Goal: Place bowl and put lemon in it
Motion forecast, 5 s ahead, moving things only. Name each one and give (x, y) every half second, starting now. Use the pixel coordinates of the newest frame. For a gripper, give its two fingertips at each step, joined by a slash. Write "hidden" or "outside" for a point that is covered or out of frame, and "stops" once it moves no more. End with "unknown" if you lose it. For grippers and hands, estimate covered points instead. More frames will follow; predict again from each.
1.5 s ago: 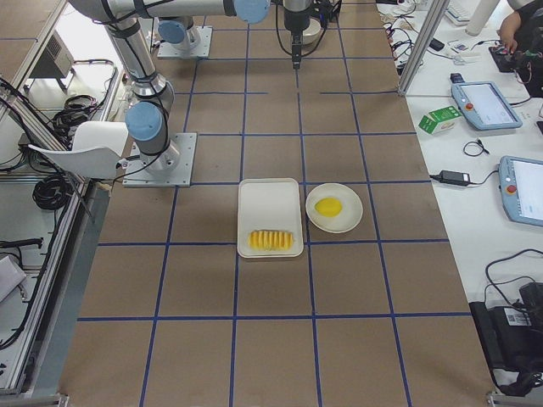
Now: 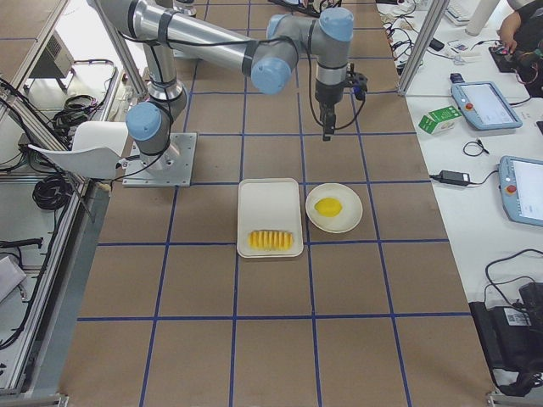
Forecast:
white bowl: hidden (305, 31) (305, 31) (305, 31) (305, 30) (305, 29) (307, 41) (311, 66) (310, 73) (308, 78) (306, 81)
yellow lemon: (328, 207) (328, 207) (328, 207) (328, 207) (323, 191) (316, 168) (309, 137) (303, 96) (301, 81) (301, 70) (303, 63)
right gripper (near arm): (327, 141)/(327, 132) (341, 192)/(339, 180) (339, 212)/(337, 199) (335, 218)/(334, 204) (329, 203)/(328, 188) (322, 178)/(321, 166) (314, 146)/(314, 134) (305, 105)/(305, 94) (303, 89)/(303, 79) (302, 77)/(302, 68) (304, 70)/(304, 61)
left gripper (far arm): outside (311, 24)/(311, 19) (306, 27)/(306, 22) (303, 29)/(303, 25) (304, 28)/(304, 24) (305, 25)/(305, 22) (307, 36)/(307, 33) (311, 61)/(311, 58) (310, 62)/(310, 58) (308, 58)/(308, 54) (306, 56)/(306, 51)

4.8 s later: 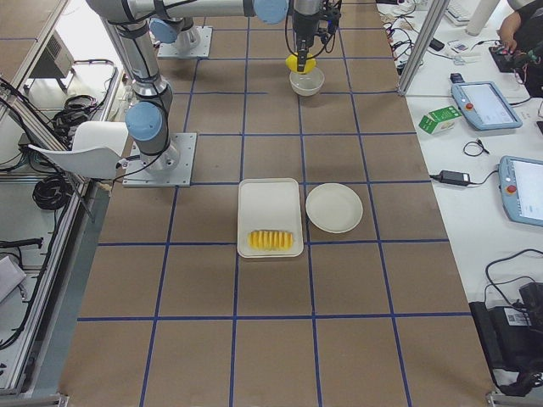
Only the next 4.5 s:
yellow lemon: (300, 63) (307, 63) (313, 64) (306, 70) (305, 78) stops
right gripper (near arm): (301, 70)/(301, 61) (308, 70)/(308, 61) (314, 71)/(313, 62) (307, 77)/(306, 68) (306, 83)/(306, 75) (303, 75)/(303, 66) (300, 64)/(300, 56) (297, 53)/(297, 46) (293, 46)/(293, 38) (289, 40)/(289, 33)

